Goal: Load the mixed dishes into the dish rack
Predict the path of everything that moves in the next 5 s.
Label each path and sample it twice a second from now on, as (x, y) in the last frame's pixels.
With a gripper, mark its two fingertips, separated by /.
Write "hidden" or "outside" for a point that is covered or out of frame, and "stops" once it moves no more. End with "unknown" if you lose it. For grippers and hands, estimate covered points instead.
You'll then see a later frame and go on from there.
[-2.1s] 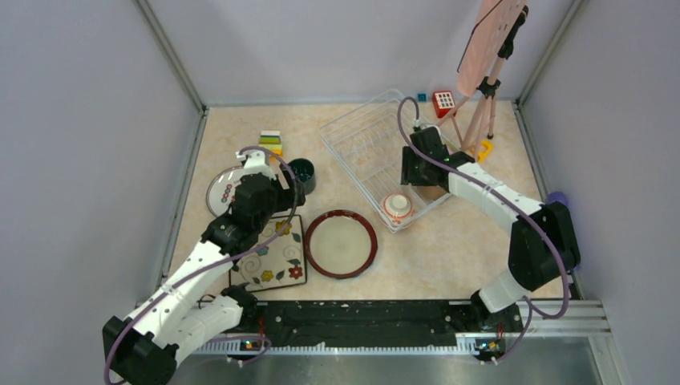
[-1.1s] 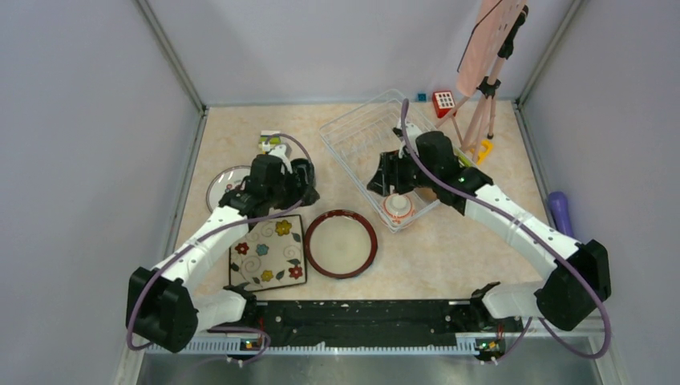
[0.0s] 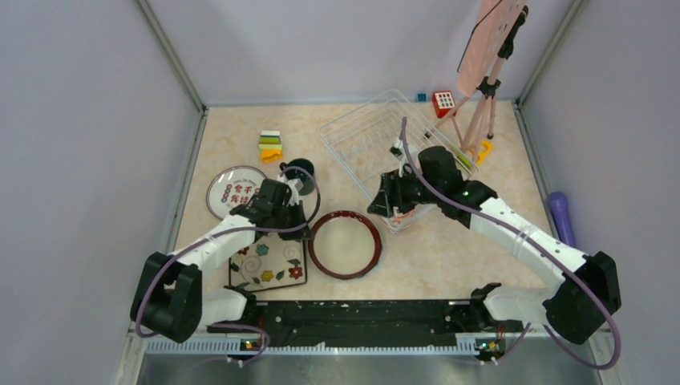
red-rimmed cream plate: (344, 245) (338, 243) (331, 242) (326, 241) (325, 241) (322, 233) (322, 206) (336, 146) (381, 111) (400, 94) (405, 89)
robot's left gripper: (312, 236)/(312, 236) (306, 231)/(306, 231) (297, 229)/(297, 229) (297, 227)/(297, 227) (295, 227)/(295, 227) (281, 210)/(299, 214) (250, 187)/(275, 186) (246, 190)/(272, 188) (258, 195)/(283, 195) (269, 195)/(292, 196) (272, 195)/(295, 195)
robot's right gripper: (368, 210)/(382, 203) (354, 209)/(368, 201) (348, 212)/(365, 200) (329, 216)/(343, 198) (333, 219)/(335, 217) (337, 209)/(338, 208) (341, 187)/(342, 186) (363, 131)/(364, 130) (407, 99)/(409, 98) (422, 85)/(424, 84) (426, 81)/(427, 80)

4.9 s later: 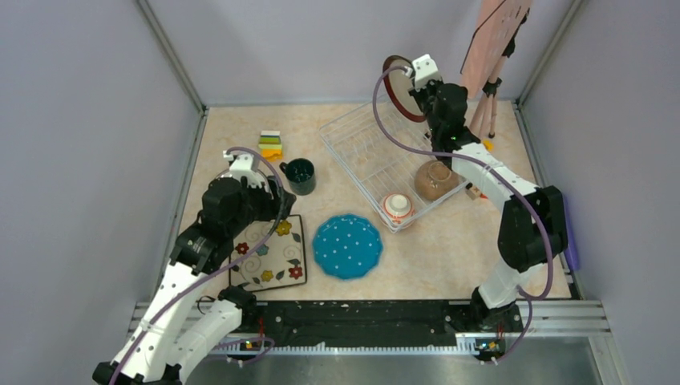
red-rimmed cream plate: (405, 88) (409, 98) (413, 102) (411, 114) (411, 122) stops
pink perforated tripod stand: (490, 64) (491, 63) (494, 62) (495, 62) (495, 62) (495, 62) (497, 62) (510, 61) (523, 64) stops
robot's left gripper: (271, 195)/(294, 196) (274, 194)/(296, 195) (275, 195)/(297, 196) (277, 197)/(298, 198) (277, 197)/(299, 199) (278, 198)/(300, 199) (280, 200)/(301, 202) (282, 200)/(303, 202) (283, 201)/(304, 202) (284, 201)/(305, 201) (289, 207)/(309, 206)
robot's right gripper: (425, 79)/(427, 78) (427, 85)/(428, 84) (429, 84)/(430, 84) (424, 104)/(425, 103) (418, 103)/(434, 96) (420, 107)/(439, 100) (454, 104)/(474, 101) (468, 117)/(488, 116) (477, 118)/(497, 119) (444, 114)/(464, 112) (421, 132)/(441, 128)

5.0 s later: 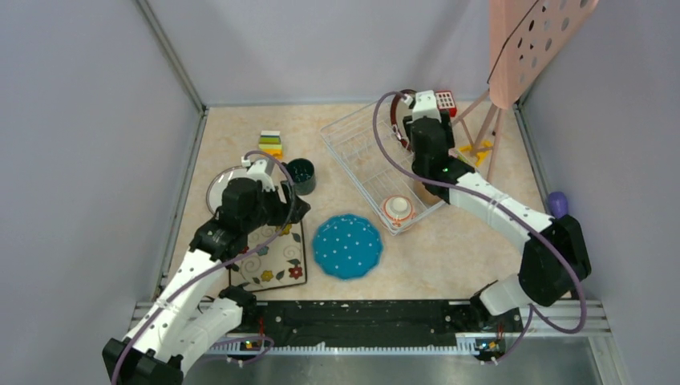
white and orange bowl: (398, 211) (398, 211) hidden (398, 211) (398, 211) hidden hidden hidden (408, 192) stops
robot's left gripper: (289, 206)/(308, 205) (287, 216)/(307, 211) (275, 225)/(292, 216) (303, 241)/(321, 236) (311, 231)/(331, 230) (313, 229)/(333, 229) (319, 226)/(336, 226) (324, 226)/(329, 226) (325, 232)/(325, 232) (319, 237)/(319, 237) (320, 235)/(320, 235)
robot's right gripper: (424, 130)/(444, 126) (393, 168)/(415, 161) (337, 218)/(355, 208) (361, 249)/(378, 243) (374, 250)/(393, 248) (385, 225)/(403, 225) (389, 218)/(408, 217) (380, 244)/(397, 244) (378, 251)/(395, 256) (380, 246)/(396, 252) (376, 251)/(390, 259)

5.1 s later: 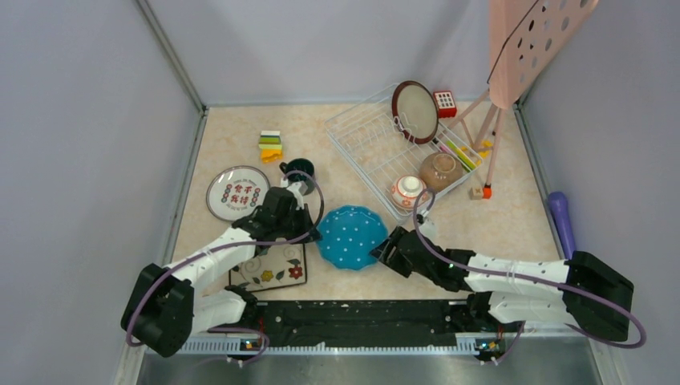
blue polka-dot plate: (352, 237) (354, 240) (356, 246) (347, 244) (337, 236) (334, 201) (343, 153) (380, 103) (401, 105) stops
robot's left gripper: (321, 236)/(321, 236) (323, 239)/(323, 239) (320, 239)/(324, 238) (313, 228)/(322, 227) (292, 211)/(305, 210) (284, 209)/(301, 206) (276, 209)/(299, 206) (277, 212)/(301, 209) (282, 213)/(306, 210) stops
robot's right gripper: (371, 252)/(384, 260) (375, 250)/(377, 252) (378, 256)/(380, 258) (372, 250)/(375, 251) (360, 230)/(363, 228) (361, 198)/(364, 196) (367, 149)/(370, 147) (405, 101)/(409, 99) (420, 103)/(424, 101) (420, 101)/(424, 99) (423, 95)/(427, 94)

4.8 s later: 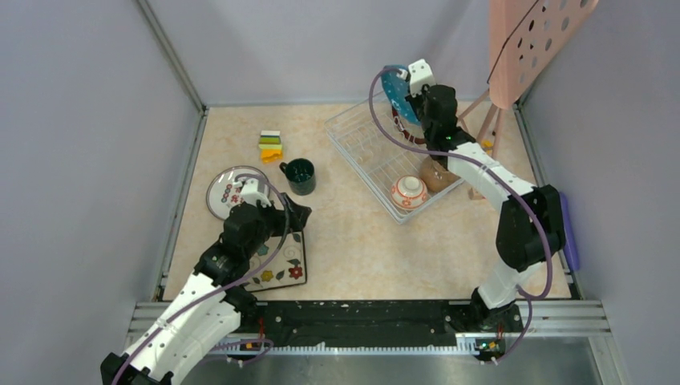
blue polka-dot plate: (403, 96) (402, 106) (402, 109) (404, 120) stops
white plate with red characters: (238, 194) (238, 194) (238, 194) (238, 194) (238, 194) (238, 194) (238, 194) (238, 194) (238, 194) (238, 194) (244, 179)
robot's left gripper: (285, 212)/(309, 208) (286, 212)/(309, 208) (287, 212)/(310, 209) (288, 213)/(311, 209) (287, 213)/(310, 209) (280, 218)/(305, 211) (258, 214)/(279, 199) (235, 219)/(246, 193) (216, 223)/(224, 196) (218, 227)/(225, 200) (230, 202)/(230, 202)
robot's right gripper: (423, 93)/(427, 91) (423, 102)/(426, 100) (422, 107)/(426, 106) (424, 121)/(428, 120) (420, 107)/(435, 104) (399, 123)/(418, 121) (373, 155)/(394, 151) (370, 175)/(389, 171) stops

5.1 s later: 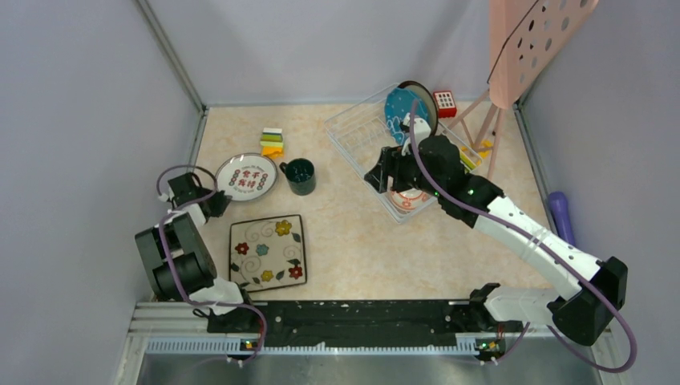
white plate with red characters: (245, 177) (236, 174) (250, 160) (314, 136) (325, 136) (326, 144) (323, 149) (318, 156) (352, 122) (358, 111) (357, 122)
robot's left gripper: (229, 199)/(229, 199) (220, 195)/(220, 195) (227, 183)/(227, 183) (287, 142)/(287, 142) (294, 149)/(294, 149) (297, 154)/(297, 154) (296, 154)/(296, 154) (289, 159)/(295, 152) (258, 155)/(275, 139) (257, 188)/(279, 178) (253, 207)/(275, 197)
robot's right gripper: (366, 176)/(385, 171) (365, 177)/(384, 173) (362, 177)/(381, 172) (361, 166)/(380, 158) (363, 178)/(375, 164) (321, 198)/(326, 177) (317, 174)/(317, 171) (317, 171)/(317, 170) (352, 132)/(353, 132) (367, 108)/(367, 108) (368, 116)/(368, 116)

